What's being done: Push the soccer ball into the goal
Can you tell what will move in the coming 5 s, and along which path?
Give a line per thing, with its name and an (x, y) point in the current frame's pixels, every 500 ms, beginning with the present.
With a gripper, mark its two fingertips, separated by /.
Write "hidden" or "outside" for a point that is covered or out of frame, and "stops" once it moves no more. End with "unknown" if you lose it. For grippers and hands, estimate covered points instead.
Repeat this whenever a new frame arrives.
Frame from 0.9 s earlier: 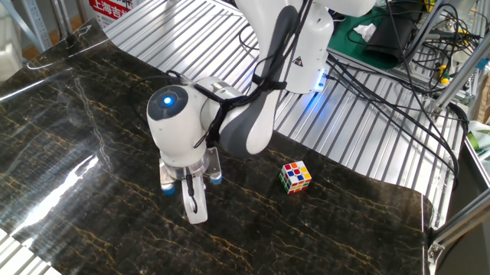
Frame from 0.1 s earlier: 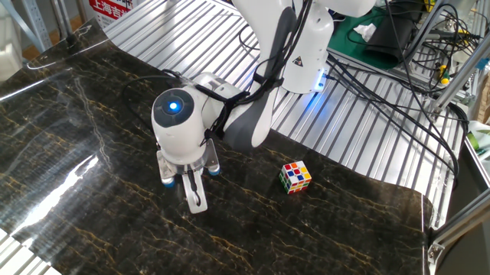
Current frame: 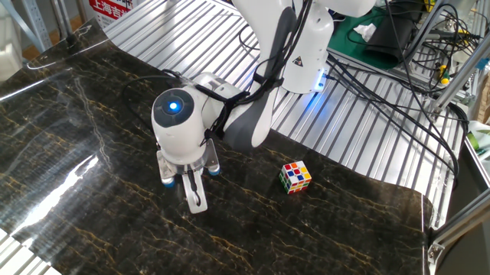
gripper: (196, 188)/(196, 188) (205, 187)/(205, 187) (211, 187)/(211, 187) (212, 188)/(212, 188) (211, 188)/(211, 188) (212, 185)/(212, 185) (216, 180)/(216, 180) (218, 165)/(218, 165) (215, 149)/(215, 149) (211, 157)/(211, 157) (211, 150)/(211, 150)

